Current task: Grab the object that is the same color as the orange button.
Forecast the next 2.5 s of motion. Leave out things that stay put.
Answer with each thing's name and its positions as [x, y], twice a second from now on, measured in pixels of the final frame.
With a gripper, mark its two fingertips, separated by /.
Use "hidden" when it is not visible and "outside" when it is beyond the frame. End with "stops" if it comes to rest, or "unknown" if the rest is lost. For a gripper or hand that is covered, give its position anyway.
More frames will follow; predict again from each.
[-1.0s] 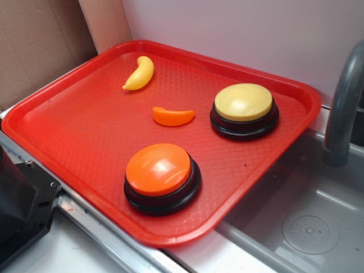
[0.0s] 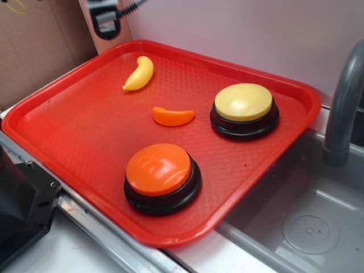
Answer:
orange plastic fruit slice: [173, 117] [173, 117] [173, 117] [173, 117] [159, 102] [125, 63]
robot's right gripper: [115, 13]/[118, 39] [164, 79]/[143, 106] [168, 105]/[150, 133] [180, 114]/[167, 142] [175, 120]/[169, 136] [136, 79]/[140, 92]

